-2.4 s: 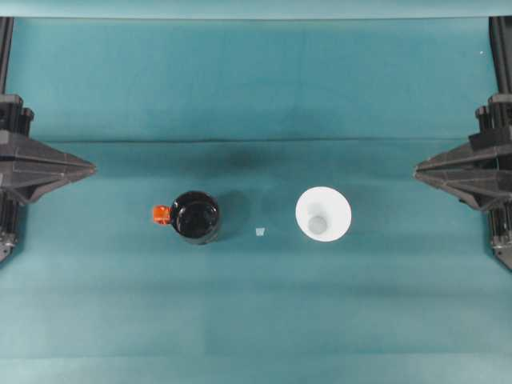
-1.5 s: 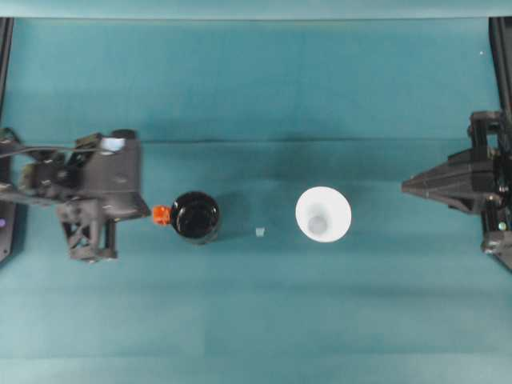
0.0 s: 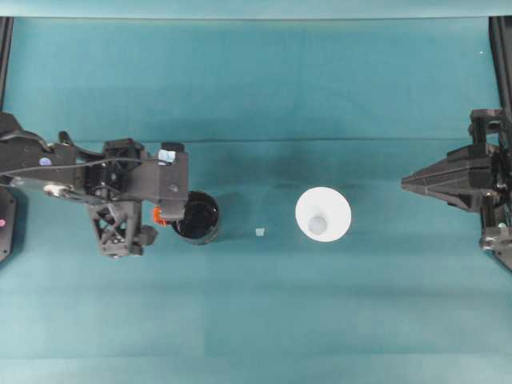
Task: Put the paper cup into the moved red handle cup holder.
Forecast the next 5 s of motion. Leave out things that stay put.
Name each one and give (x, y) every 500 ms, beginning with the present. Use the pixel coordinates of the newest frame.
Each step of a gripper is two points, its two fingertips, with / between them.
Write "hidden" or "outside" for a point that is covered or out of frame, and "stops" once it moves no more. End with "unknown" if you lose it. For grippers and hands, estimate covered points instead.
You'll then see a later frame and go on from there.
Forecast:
black cup holder with red handle: (194, 218) (194, 218) (194, 218) (211, 210) (255, 210) (258, 218) (259, 221) (259, 215) stops
robot's left gripper: (160, 189)/(158, 240) (173, 193)/(172, 242) (173, 197)/(172, 239) (180, 210)/(179, 223) (235, 200)/(235, 214) (234, 215)/(234, 228) (238, 217)/(237, 230) (237, 211)/(237, 224) (238, 193)/(238, 239) (212, 175)/(212, 226) (160, 175)/(162, 226)
robot's right gripper: (407, 180)/(407, 180) (407, 181)/(407, 181) (407, 181)/(407, 181) (409, 178)/(409, 178) (412, 175)/(412, 175) (413, 174)/(413, 174) (413, 175)/(413, 175) (413, 175)/(413, 175) (413, 175)/(413, 175) (403, 162)/(403, 162) (344, 189)/(351, 153)

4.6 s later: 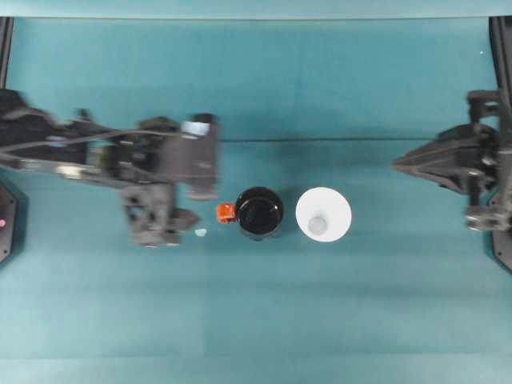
black cup holder with red handle: (257, 213) (257, 213) (257, 213) (257, 213) (257, 213) (257, 213) (256, 213) (256, 213) (255, 213) (258, 206) (260, 199)
white paper cup: (323, 214) (323, 214) (323, 214) (312, 206) (293, 192) (274, 178) (264, 180) (261, 192) (258, 205) (260, 199) (263, 194)
robot's left gripper: (203, 174)/(202, 225) (159, 175)/(161, 226) (156, 177)/(158, 227) (160, 177)/(161, 228) (160, 178)/(162, 228) (158, 178)/(160, 228) stops
robot's right gripper: (397, 162)/(397, 161) (341, 194)/(351, 150) (313, 206)/(328, 158) (317, 205)/(324, 180) (318, 200)/(318, 200) (299, 155)/(299, 155) (255, 173)/(255, 172) (256, 188)/(256, 188) (257, 187)/(258, 186) (255, 206)/(269, 173) (252, 208)/(271, 161)

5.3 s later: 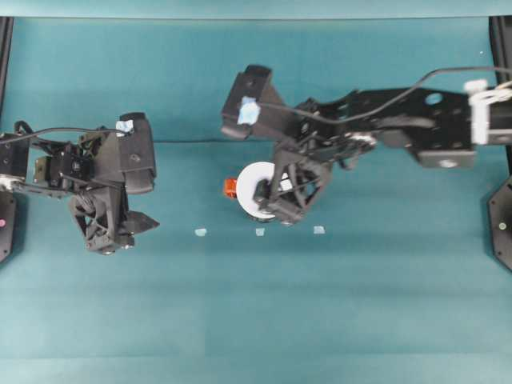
robot's right gripper: (254, 203)/(274, 153) (277, 197)/(293, 140) (333, 183)/(340, 121) (364, 190)/(368, 130) (364, 193)/(369, 133) (364, 194)/(368, 135) stops

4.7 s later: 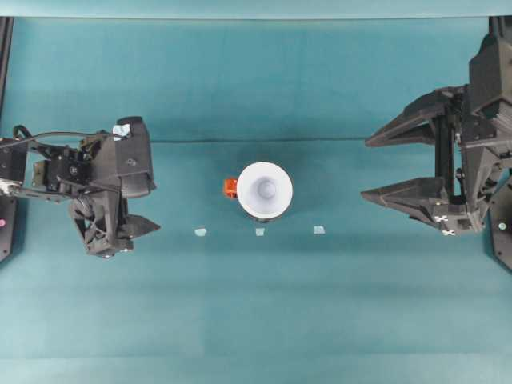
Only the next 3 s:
robot's left gripper: (157, 185)/(161, 234) (157, 186)/(161, 234) (158, 186)/(162, 234) (158, 186)/(162, 235) (158, 187)/(162, 235) (156, 183)/(160, 232) (144, 178)/(147, 228)

